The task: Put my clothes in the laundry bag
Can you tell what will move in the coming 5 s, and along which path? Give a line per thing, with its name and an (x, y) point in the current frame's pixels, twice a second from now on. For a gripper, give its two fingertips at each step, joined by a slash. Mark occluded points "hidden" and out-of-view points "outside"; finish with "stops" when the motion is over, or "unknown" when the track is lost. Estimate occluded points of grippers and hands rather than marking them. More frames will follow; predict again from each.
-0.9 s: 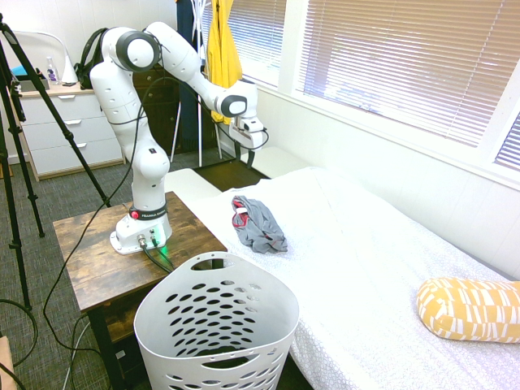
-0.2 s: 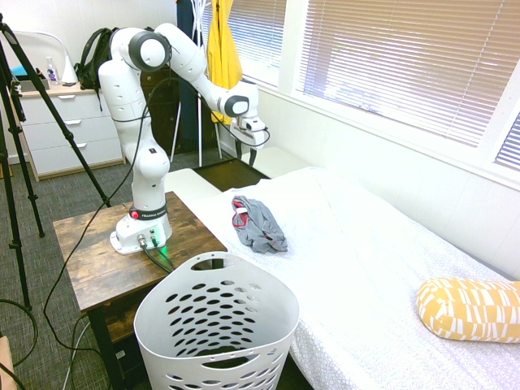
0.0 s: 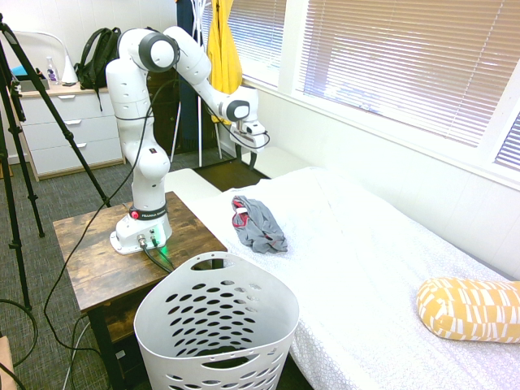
gray shirt with red trim: (259, 226) (259, 226) (259, 226) (259, 226) (259, 226) (259, 227) (259, 228) (259, 228) (259, 227) (267, 203) (257, 197)
gripper: (252, 169)/(241, 163) (251, 186)/(239, 180) (254, 203)/(242, 197) (254, 210)/(243, 205) (258, 216)/(247, 211) (258, 220)/(247, 216) (255, 223)/(248, 221) (253, 222)/(250, 221) (256, 210)/(254, 210) (270, 170)/(268, 169) (280, 120)/(277, 120)

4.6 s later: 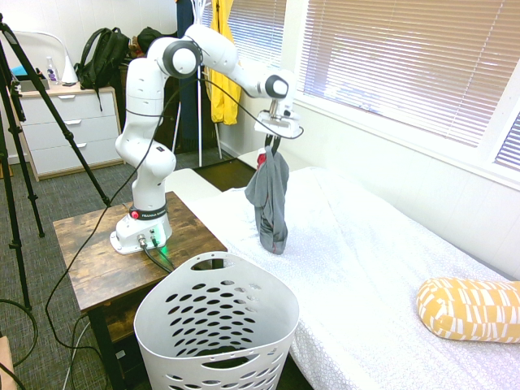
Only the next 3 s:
gray shirt with red trim: (269, 197) (254, 197) (238, 196) (230, 233) (227, 296) (223, 358) (223, 362)
gripper: (271, 158)/(269, 157) (280, 113)/(277, 113) (258, 122)/(254, 121) (220, 209)/(217, 207) (205, 279)/(203, 274) (240, 274)/(235, 264) (293, 211)/(283, 202)

